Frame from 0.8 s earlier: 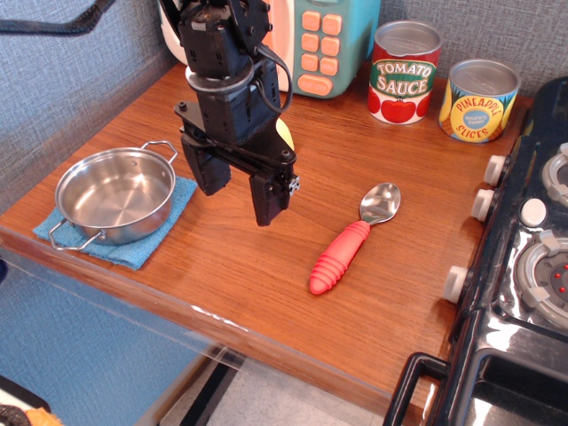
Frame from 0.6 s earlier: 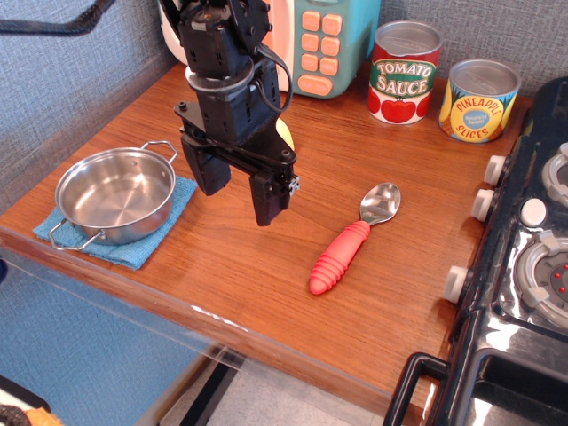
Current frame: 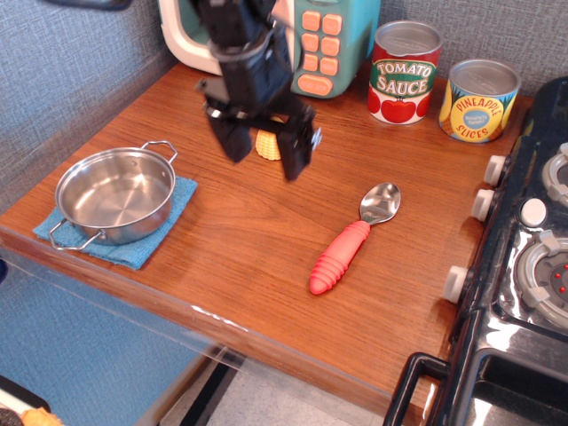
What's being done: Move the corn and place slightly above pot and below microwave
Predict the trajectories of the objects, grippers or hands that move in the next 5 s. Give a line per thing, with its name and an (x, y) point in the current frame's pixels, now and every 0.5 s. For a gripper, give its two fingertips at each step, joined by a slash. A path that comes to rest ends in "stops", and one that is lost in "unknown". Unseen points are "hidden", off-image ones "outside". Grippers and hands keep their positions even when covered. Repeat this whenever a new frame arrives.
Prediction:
yellow toy corn: (274, 139) (275, 140) (280, 142) (286, 139) (289, 114) (231, 82) (192, 70) (183, 86) (174, 103) (170, 109) (170, 109)
black robot gripper: (238, 160)/(293, 178) (257, 120)/(310, 131) (261, 140)/(310, 152) (266, 144)/(308, 154) (271, 118)/(312, 127) (212, 87)/(254, 95) (173, 74)/(215, 80) (162, 88)/(207, 93) (151, 102)/(199, 105) (153, 105)/(201, 112) (163, 100)/(212, 114)

